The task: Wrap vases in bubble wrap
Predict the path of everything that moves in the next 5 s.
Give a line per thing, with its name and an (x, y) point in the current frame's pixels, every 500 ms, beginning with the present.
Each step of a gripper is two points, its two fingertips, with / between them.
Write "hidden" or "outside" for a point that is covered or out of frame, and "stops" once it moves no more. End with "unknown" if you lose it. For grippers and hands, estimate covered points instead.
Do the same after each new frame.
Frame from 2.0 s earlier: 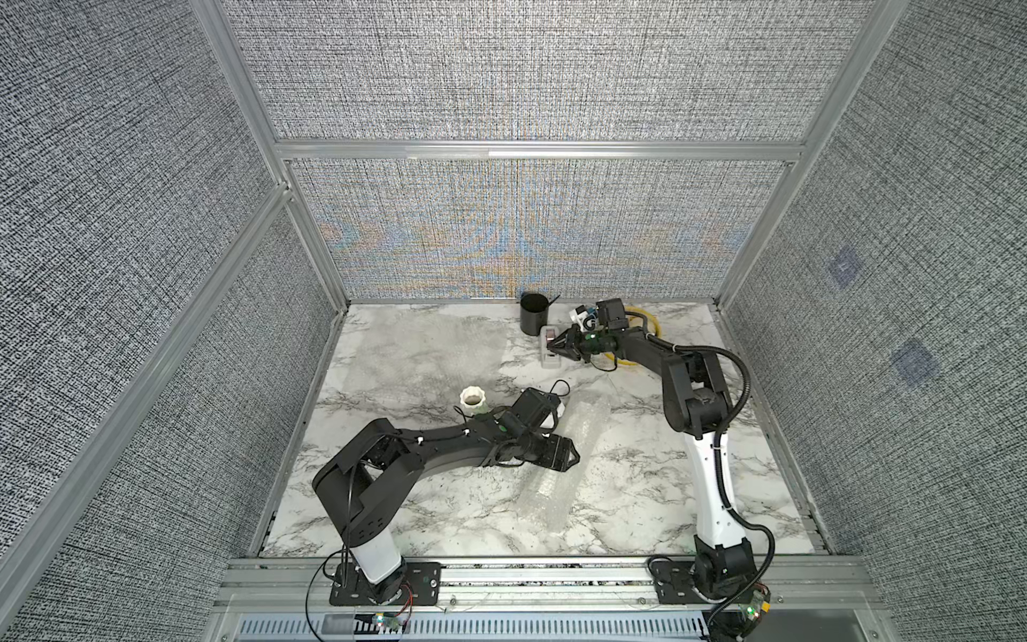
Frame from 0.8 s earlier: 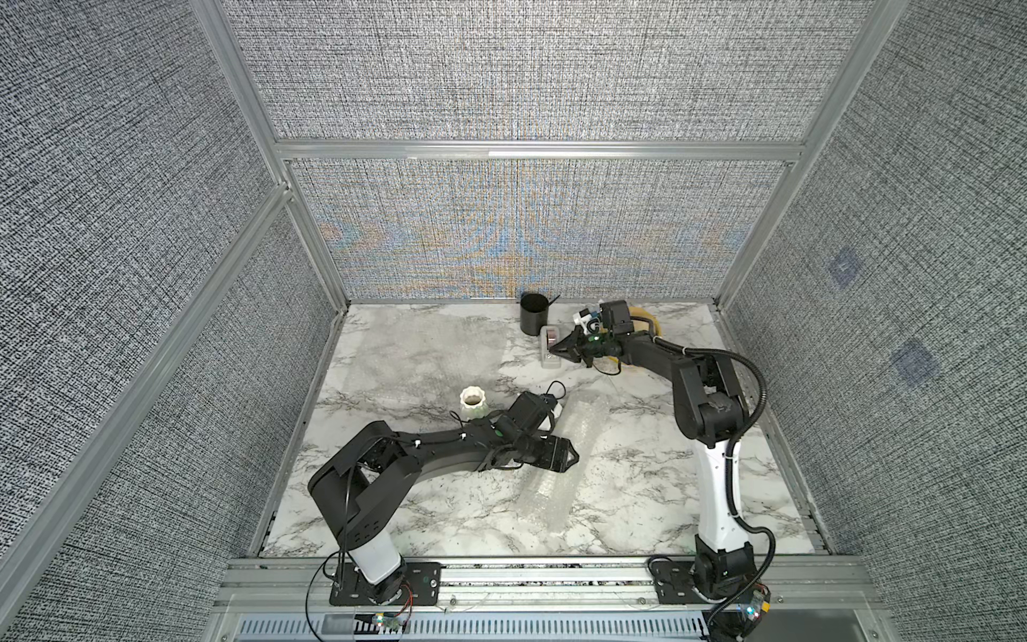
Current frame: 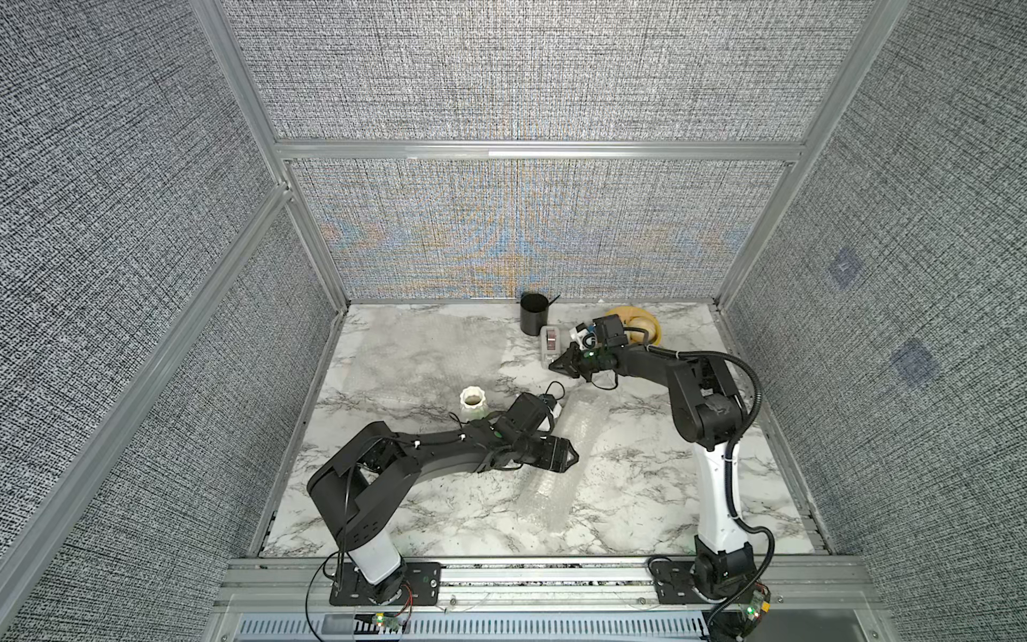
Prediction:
robot's right gripper: (550, 367)/(550, 368) (555, 371)/(555, 371) (563, 360)/(564, 361) (578, 418)/(578, 418) (577, 440)/(577, 440) (572, 439)/(572, 439) (568, 441)/(571, 440) (571, 436)/(576, 433) (569, 429)/(579, 424) (579, 432)/(580, 432) (566, 430)/(566, 430)

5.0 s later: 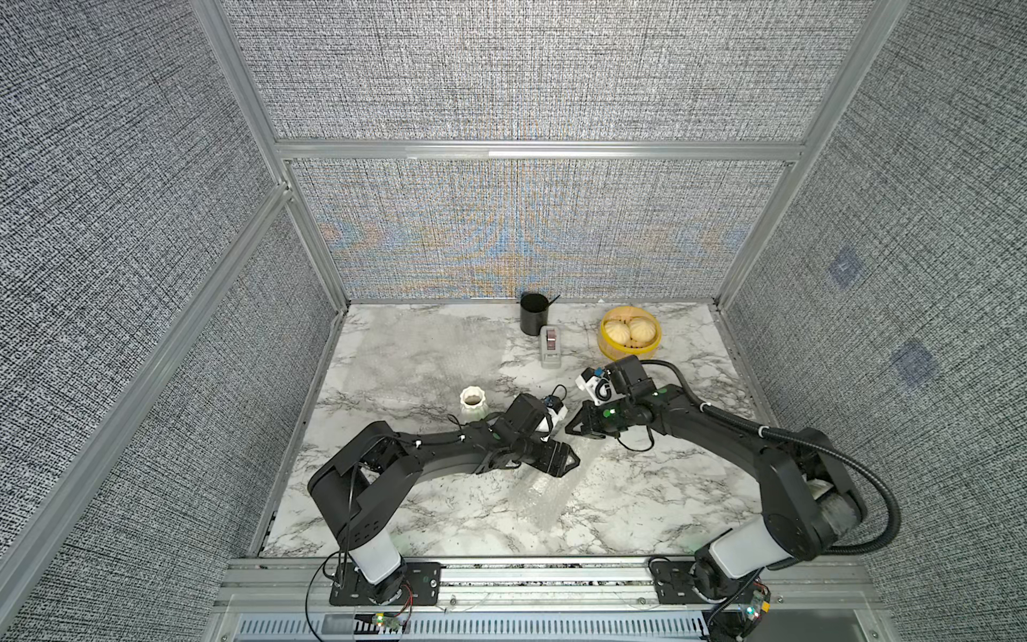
bubble-wrapped vase: (560, 459) (560, 459) (560, 459) (560, 459) (560, 459) (560, 459) (560, 459) (564, 459) (594, 453) (627, 441) (645, 434)
robot's left gripper: (550, 454)/(575, 466) (549, 455)/(574, 466) (549, 455)/(574, 467) (549, 455)/(574, 466) (549, 455)/(574, 466) (550, 454)/(574, 466) (550, 454)/(574, 466) (552, 452)/(577, 465) (579, 443)/(605, 457) (621, 423)/(651, 432) (639, 418)/(670, 421)
robot's right gripper: (566, 430)/(566, 430) (566, 413)/(566, 413) (572, 442)/(573, 442) (578, 451)/(578, 451) (578, 452)/(578, 452) (573, 436)/(574, 436) (569, 431)/(570, 431) (572, 425)/(572, 425) (627, 398)/(627, 398) (670, 400)/(671, 400) (678, 399)/(678, 399)

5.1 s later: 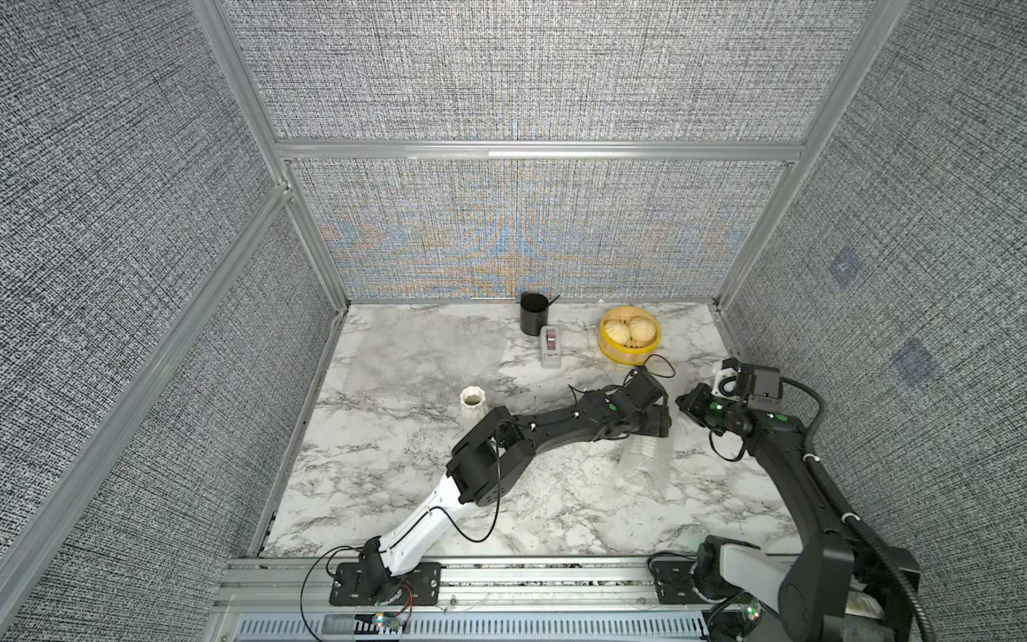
white ribbed vase: (473, 408) (473, 408) (473, 408) (473, 408) hidden hidden hidden (473, 408) (473, 408) (504, 387) (546, 364)
robot's left gripper: (640, 418)/(671, 421) (633, 413)/(668, 418) (627, 396)/(668, 401) (576, 354)/(621, 363) (493, 354)/(540, 358) (431, 377)/(478, 372) (413, 387)/(461, 377) (405, 392)/(452, 379) (400, 392)/(447, 378) (403, 392)/(447, 377) (454, 379)/(489, 373)
robot's right gripper: (677, 399)/(677, 400) (674, 391)/(680, 395) (674, 377)/(689, 389) (615, 386)/(636, 386) (512, 435)/(531, 414) (476, 436)/(492, 410) (463, 426)/(479, 398) (460, 421)/(471, 399) (464, 416)/(471, 400) (490, 383)/(503, 367) (532, 354)/(548, 344)

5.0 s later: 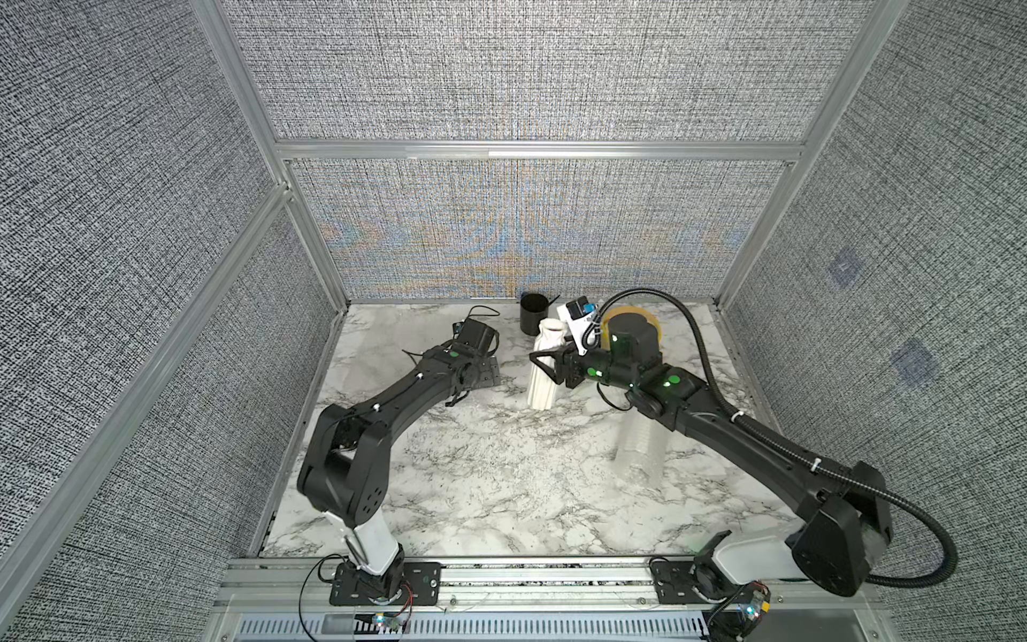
white ribbed vase: (546, 364) (553, 357) (559, 353) (572, 356) (590, 367) (602, 397) (565, 431) (549, 438) (547, 433) (544, 430) (539, 428)
bubble wrap sheet: (440, 360) (440, 361) (445, 372) (458, 396) (483, 423) (490, 429) (496, 431) stops
robot's left gripper: (454, 379)/(489, 373) (474, 389)/(501, 388) (485, 414)/(513, 416) (501, 454)/(530, 455) (543, 477)/(573, 477) (521, 462)/(552, 461) (483, 433)/(513, 428) (490, 429)/(519, 425) (510, 436)/(535, 430) (519, 436)/(542, 430) (522, 434)/(545, 428)
robot's right gripper: (532, 354)/(548, 344) (540, 342)/(555, 335) (547, 340)/(561, 333) (559, 342)/(573, 335) (584, 348)/(599, 341) (599, 368)/(618, 368) (549, 410)/(568, 416) (537, 416)/(555, 424) (537, 413)/(553, 423) (537, 410)/(556, 421) (542, 403)/(570, 414)

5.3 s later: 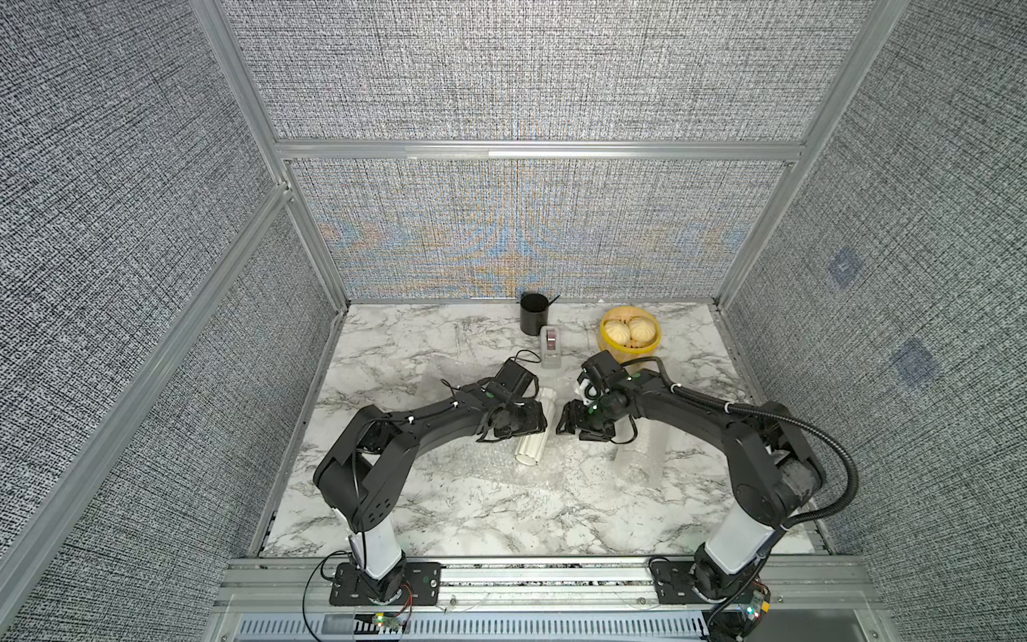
robot's right gripper: (558, 431)/(579, 436) (558, 437)/(568, 440) (563, 431)/(563, 431) (563, 419)/(563, 420) (566, 430)/(566, 430) (569, 437)/(569, 437) (569, 438)/(569, 438) (571, 437)/(571, 437) (569, 432)/(569, 432) (560, 420)/(560, 420) (540, 421)/(540, 421)

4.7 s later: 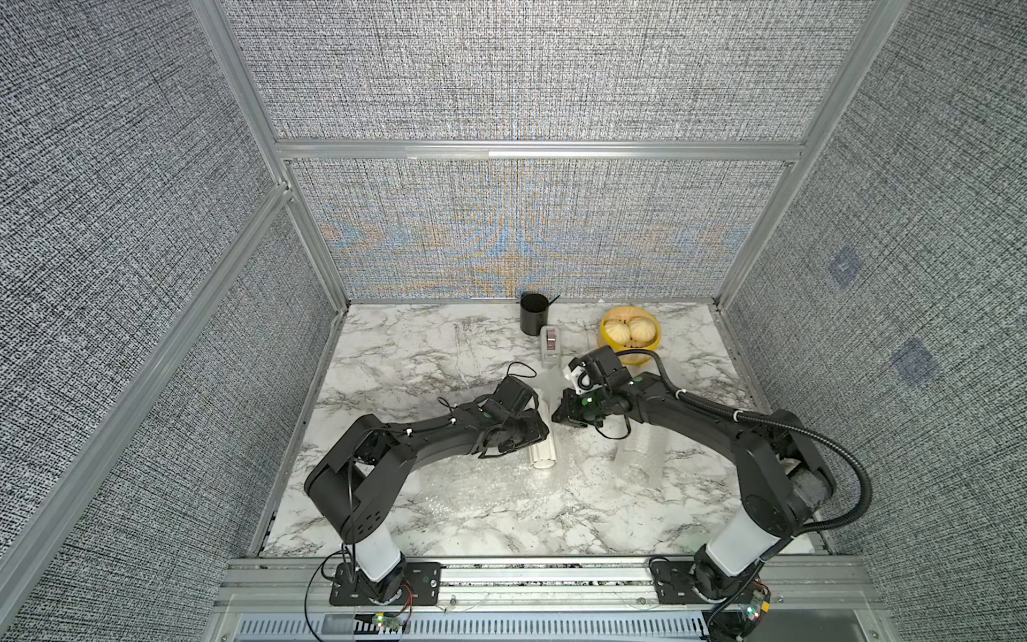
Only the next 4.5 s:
robot's left gripper: (529, 438)/(548, 431) (526, 440)/(542, 432) (511, 450)/(531, 438) (494, 442)/(510, 431) (503, 407)/(516, 399) (509, 412)/(517, 407) (505, 422)/(513, 417) (507, 426)/(516, 421) (494, 433)/(505, 428) (510, 452)/(515, 450)
robot's right gripper: (552, 418)/(553, 419) (536, 420)/(537, 420) (529, 424)/(529, 424) (519, 428)/(520, 428) (516, 431)/(516, 431) (513, 428)/(518, 428) (524, 432)/(543, 434) stops

